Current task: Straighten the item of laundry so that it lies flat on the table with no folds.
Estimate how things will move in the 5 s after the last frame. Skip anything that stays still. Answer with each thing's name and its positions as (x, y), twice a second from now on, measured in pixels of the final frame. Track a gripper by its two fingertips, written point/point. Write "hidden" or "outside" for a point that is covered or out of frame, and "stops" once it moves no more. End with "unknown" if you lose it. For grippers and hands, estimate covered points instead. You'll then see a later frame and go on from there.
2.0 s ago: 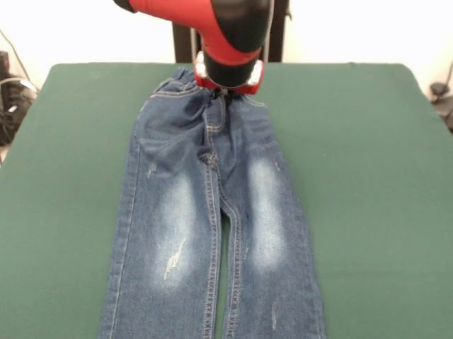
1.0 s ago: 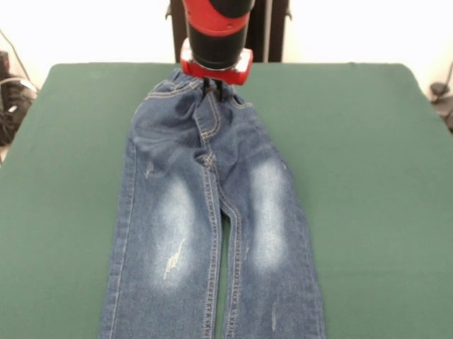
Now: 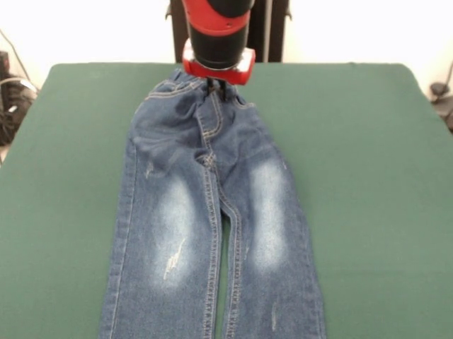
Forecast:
gripper: (219, 99)/(219, 99) (244, 100)/(244, 100) (262, 99)/(261, 99) (279, 101)/(256, 96) (265, 85)/(242, 79) (236, 52)/(213, 46) (205, 59)/(180, 51) (175, 91)/(148, 83) (165, 99)/(138, 91) (176, 103)/(150, 99) (185, 109)/(158, 108)

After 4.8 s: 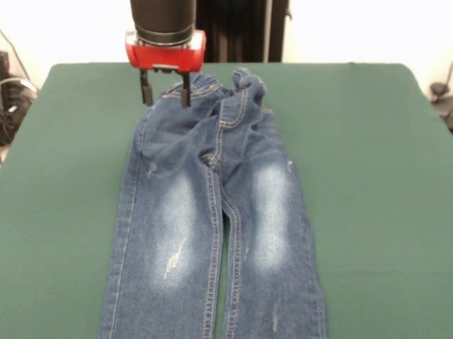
gripper: (183, 106)/(156, 104) (182, 110)/(155, 111) (175, 99)/(148, 103) (179, 91)/(153, 95) (209, 90)/(183, 95) (204, 80)/(177, 83) (174, 67)/(146, 66) (169, 63)/(142, 61) (185, 74)/(159, 73) (191, 86)/(166, 85) (199, 86)/(175, 85)

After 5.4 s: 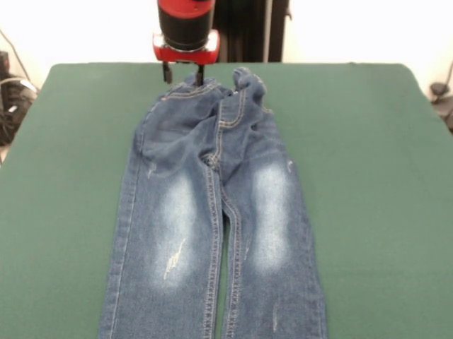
gripper: (198, 83)/(175, 81) (178, 82)/(178, 82) (176, 81)/(176, 81) (162, 68)/(162, 68) (150, 60)/(150, 60) (134, 62)/(134, 62) (143, 71)/(120, 65) (131, 67)/(109, 60) (117, 63)/(92, 54) (109, 81)/(84, 74) (110, 95)/(110, 95)

